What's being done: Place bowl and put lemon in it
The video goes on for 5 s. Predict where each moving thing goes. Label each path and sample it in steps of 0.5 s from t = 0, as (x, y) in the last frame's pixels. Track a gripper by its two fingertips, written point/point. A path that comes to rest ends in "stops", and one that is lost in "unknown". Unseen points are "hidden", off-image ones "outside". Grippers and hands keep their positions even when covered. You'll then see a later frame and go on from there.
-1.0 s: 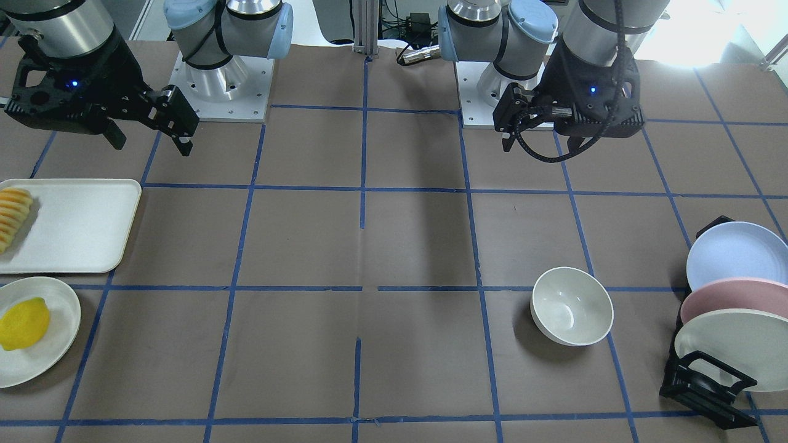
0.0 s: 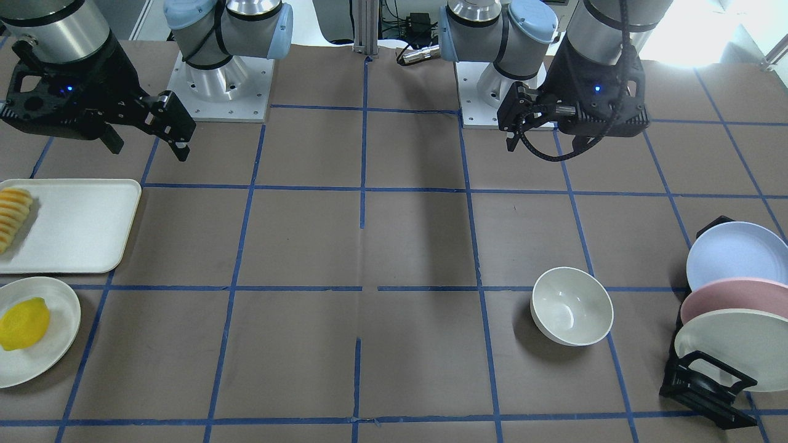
white bowl: (571, 306) (571, 306) (571, 306) (571, 306) (571, 306) (552, 298) (528, 289) (496, 282) (446, 281) (396, 279) (362, 278)
yellow lemon: (23, 324) (23, 324) (23, 324) (23, 324) (23, 324) (23, 324) (23, 324) (42, 319) (94, 307) (146, 295) (204, 287)
robot's left gripper: (571, 150)/(511, 148) (613, 206)/(558, 207) (633, 286)/(584, 286) (624, 300)/(582, 300) (610, 299)/(576, 300) (592, 302)/(590, 302) (594, 300)/(594, 300) (512, 284)/(512, 284) (425, 277)/(425, 277) (399, 280)/(399, 280) (427, 287)/(400, 285)
robot's right gripper: (183, 158)/(122, 151) (174, 169)/(114, 160) (84, 208)/(25, 191) (45, 269)/outside (20, 304)/outside (34, 327)/outside (47, 332)/outside (34, 329)/outside (42, 304)/(3, 299) (128, 292)/(90, 287) (236, 287)/(200, 282)

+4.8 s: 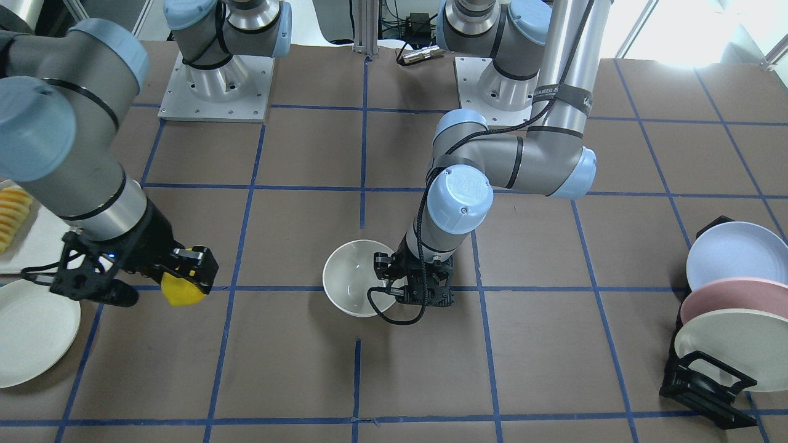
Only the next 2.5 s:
yellow lemon: (182, 287) (254, 287) (326, 288) (362, 287) stops
robot's left gripper: (409, 285)/(395, 284) (484, 267)/(438, 263) (542, 195)/(487, 190) (555, 170)/(498, 164) (563, 166)/(504, 161) (565, 165)/(506, 160)
robot's right gripper: (211, 288)/(175, 282) (292, 291)/(257, 287) (373, 291)/(340, 289) (380, 281)/(349, 280) (378, 277)/(347, 275) (381, 278)/(339, 275)

